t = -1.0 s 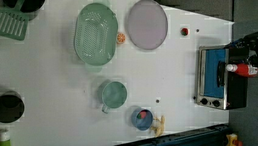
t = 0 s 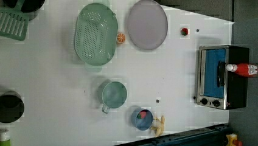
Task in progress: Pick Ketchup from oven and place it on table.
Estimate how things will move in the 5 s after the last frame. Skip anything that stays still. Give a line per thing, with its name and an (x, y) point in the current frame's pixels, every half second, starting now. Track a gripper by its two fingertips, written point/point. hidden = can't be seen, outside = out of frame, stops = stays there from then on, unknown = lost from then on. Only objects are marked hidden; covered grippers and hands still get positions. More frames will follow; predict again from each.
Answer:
red ketchup bottle: (244, 70) (244, 70) (244, 70) (244, 70) (244, 71) (245, 70) (253, 72) hidden (236, 65) (215, 71) (183, 79)
black robot gripper: outside outside outside outside (248, 64)/(250, 78) (249, 63)/(251, 78) outside outside (229, 55)/(246, 69) (208, 62)/(223, 75) (178, 72)/(189, 82)

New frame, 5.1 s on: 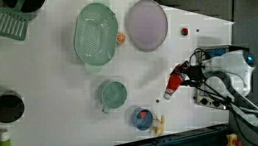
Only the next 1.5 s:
red ketchup bottle: (176, 81) (165, 80) stops
black robot gripper: (170, 74)/(181, 84) (164, 69)/(173, 82) (188, 57)/(197, 72) (243, 35)/(248, 58)

